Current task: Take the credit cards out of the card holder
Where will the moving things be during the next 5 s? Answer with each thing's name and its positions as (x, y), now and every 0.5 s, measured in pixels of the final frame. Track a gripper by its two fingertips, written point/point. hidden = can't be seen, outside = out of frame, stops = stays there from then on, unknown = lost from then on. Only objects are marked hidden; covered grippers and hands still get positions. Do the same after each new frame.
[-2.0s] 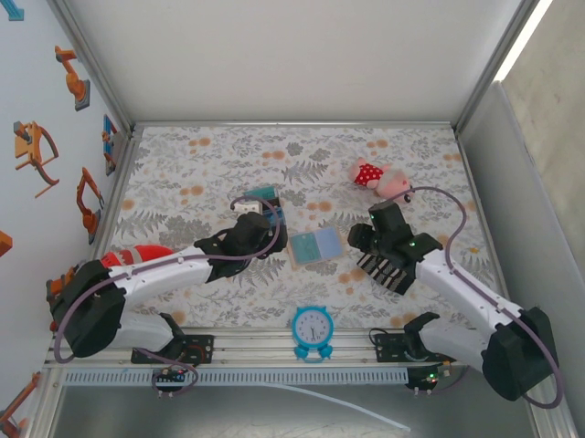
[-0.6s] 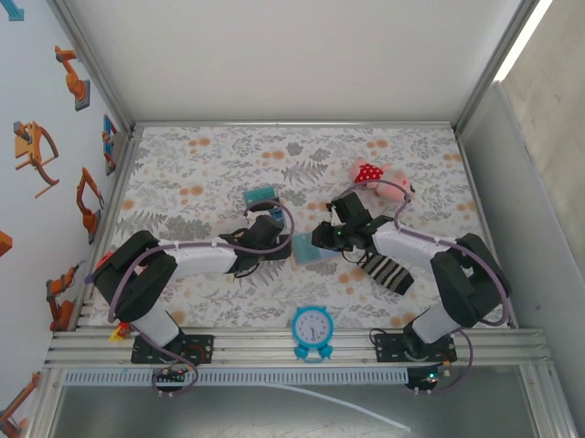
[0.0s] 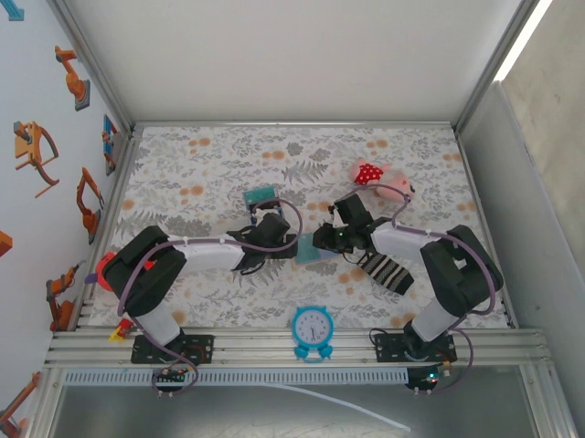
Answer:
teal credit card: (304, 247) (304, 247) (305, 247) (306, 246) (308, 246) (310, 245) (314, 245) stops
robot's left gripper: (263, 242)/(292, 241) (265, 241)/(294, 242) (265, 241)/(294, 242) (265, 241)/(295, 242) (265, 241)/(295, 242) (265, 241)/(295, 242) (268, 241)/(298, 244) (274, 242)/(303, 246) (271, 236)/(301, 239) (276, 246)/(306, 250) (275, 244)/(304, 249)

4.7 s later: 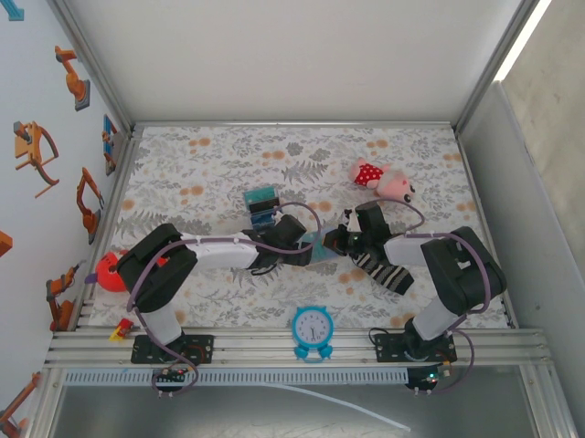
teal credit card: (316, 245) (317, 244) (318, 243) (321, 240) (324, 237) (330, 230) (326, 227) (314, 225) (306, 226) (304, 230) (301, 232)
robot's left gripper: (277, 245)/(306, 250) (275, 243)/(304, 250) (277, 242)/(306, 249) (277, 242)/(306, 249) (273, 240)/(303, 248) (274, 222)/(304, 228) (258, 202)/(286, 212) (262, 202)/(286, 217) (280, 211)/(292, 227) (295, 230)/(296, 232) (293, 234)/(293, 234)
robot's right gripper: (322, 242)/(322, 242) (323, 241)/(323, 241) (319, 238)/(320, 240) (318, 239)/(318, 239) (327, 234)/(327, 234) (336, 230)/(336, 230) (331, 222)/(331, 222) (318, 220)/(318, 220) (309, 223)/(309, 223) (306, 228)/(306, 228) (311, 230)/(317, 222)

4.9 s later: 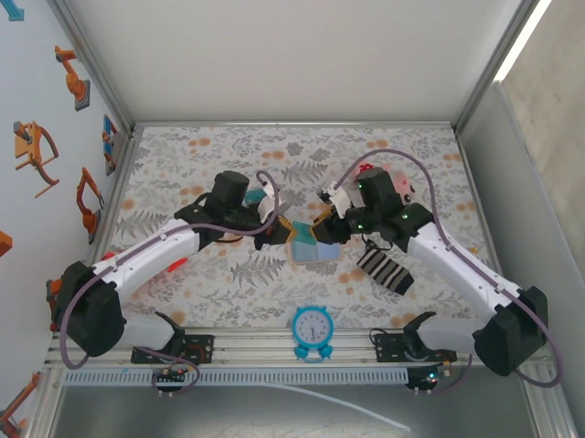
teal credit card: (302, 233) (297, 227) (292, 222) (292, 221) (291, 226) (289, 231) (288, 234) (288, 237) (274, 215) (262, 196) (260, 192)
robot's left gripper: (296, 233)/(296, 234) (284, 234)/(284, 234) (281, 228)/(281, 228) (271, 212)/(284, 229) (273, 204)/(288, 224) (284, 217)/(293, 234) (290, 221)/(294, 229) (292, 231)/(292, 232) (277, 211)/(278, 212) (262, 191)/(262, 191) (267, 184)/(267, 184)
robot's right gripper: (309, 229)/(314, 223) (312, 230)/(322, 220) (298, 226)/(300, 221) (302, 226)/(302, 226) (298, 232)/(298, 232) (297, 236)/(297, 236) (296, 237)/(296, 237) (297, 239)/(297, 239) (297, 239)/(314, 218) (314, 215)/(344, 202) (326, 208)/(358, 200)

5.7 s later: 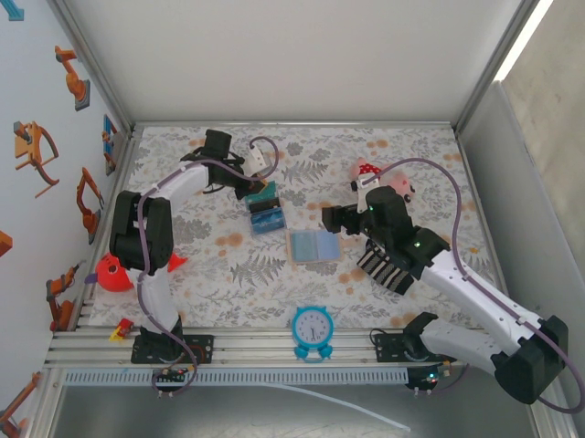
robot's left gripper: (267, 185)/(267, 186) (266, 185)/(269, 192) (263, 182)/(266, 189) (258, 173)/(266, 188) (223, 163)/(251, 180) (190, 194)/(222, 194) (183, 203)/(214, 195) (183, 206)/(213, 197) (186, 205)/(216, 198) (196, 211)/(226, 206) (196, 211)/(226, 207)
robot's right gripper: (327, 207)/(359, 200) (326, 207)/(359, 200) (326, 207)/(359, 200) (329, 212)/(356, 208) (312, 240)/(330, 235) (294, 245)/(312, 240) (290, 248)/(308, 243) (294, 251)/(309, 246) (297, 250)/(303, 248) (300, 251)/(307, 248) (313, 248)/(322, 244)

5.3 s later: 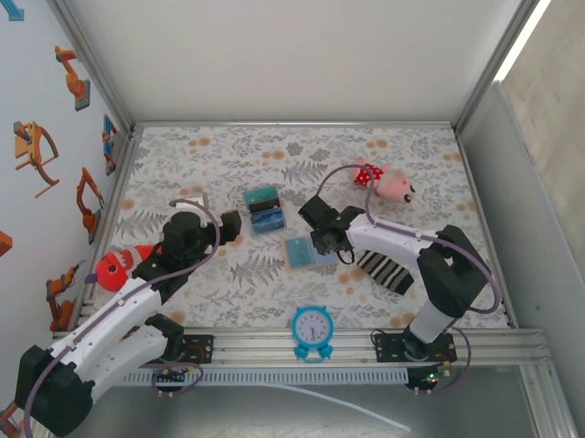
robot's left gripper: (201, 213)/(232, 210) (224, 222)/(256, 224) (237, 235)/(268, 237) (249, 238)/(280, 240) (253, 242)/(283, 244) (252, 243)/(282, 245) (251, 243)/(281, 246) (251, 242)/(282, 246) stops
robot's right gripper: (323, 243)/(332, 240) (334, 242)/(342, 241) (310, 242)/(315, 242) (303, 248)/(308, 248) (302, 247)/(305, 247) (301, 246)/(303, 247) (302, 245)/(302, 245) (300, 243)/(301, 244) (300, 243)/(300, 243) (308, 241)/(308, 241) (311, 241)/(311, 241)

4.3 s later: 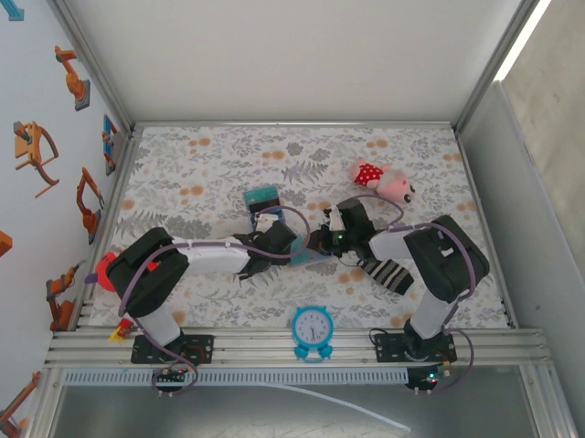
teal credit card: (299, 250) (302, 249) (304, 248) (305, 248) (305, 248) (309, 243) (316, 235) (314, 229) (305, 236) (304, 237) (302, 234)
robot's left gripper: (252, 242)/(282, 245) (252, 241)/(283, 245) (261, 233)/(291, 238) (263, 239)/(293, 244) (264, 239)/(294, 245) (265, 240)/(294, 245) (264, 227)/(295, 232) (267, 208)/(295, 221) (285, 219)/(300, 236) (297, 237)/(298, 239) (291, 232)/(291, 232)
robot's right gripper: (303, 244)/(303, 244) (311, 241)/(311, 241) (311, 241)/(311, 241) (311, 241)/(311, 241) (308, 240)/(311, 243) (307, 244)/(307, 244) (320, 231)/(320, 231) (315, 226)/(315, 226) (307, 233)/(307, 233) (308, 237)/(308, 237) (311, 227)/(322, 215)

